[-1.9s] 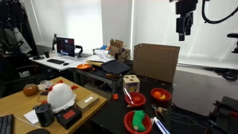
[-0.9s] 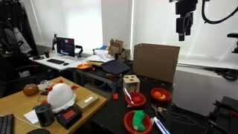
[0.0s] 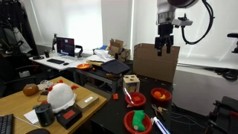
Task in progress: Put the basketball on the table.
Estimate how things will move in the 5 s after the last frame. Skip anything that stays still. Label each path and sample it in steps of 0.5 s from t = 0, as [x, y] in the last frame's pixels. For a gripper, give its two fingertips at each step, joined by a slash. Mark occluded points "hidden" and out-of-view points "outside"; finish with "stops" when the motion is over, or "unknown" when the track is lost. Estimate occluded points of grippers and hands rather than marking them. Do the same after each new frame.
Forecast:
gripper: [167, 53]/[160, 56] [166, 64]/[158, 66] [164, 71]/[156, 73] [163, 71]/[154, 73] [165, 74]/[156, 76] [165, 81]/[155, 82] [168, 88]/[158, 88] [169, 92]/[159, 92] [167, 92]/[157, 92] [164, 93]/[155, 93] [162, 95]/[156, 95]

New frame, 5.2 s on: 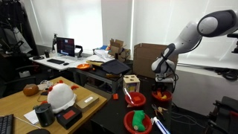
small orange basketball: [158, 95] [157, 90] [152, 84] [143, 86] [146, 91] [151, 96] [150, 102] [152, 105] [152, 107] [152, 108] [151, 108]
gripper: [161, 95]/[157, 95] [160, 92]/[157, 92] [155, 84]/[153, 84] [145, 86]/[143, 86] [148, 92]/[146, 92] [153, 96]/[152, 97] [151, 102]/[150, 103] [152, 105]/[151, 106] [155, 107]/[153, 108] [152, 107]/[151, 108] [152, 108]/[150, 109]

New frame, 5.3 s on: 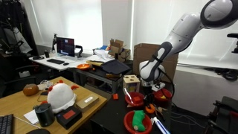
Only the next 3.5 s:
gripper: [152, 108]/[150, 109] [152, 103]/[147, 107] [154, 92]/[148, 95] [157, 79]/[151, 81] [157, 64]/[151, 65] [161, 51]/[154, 51] [161, 46]/[154, 45] [163, 41]/[154, 41]

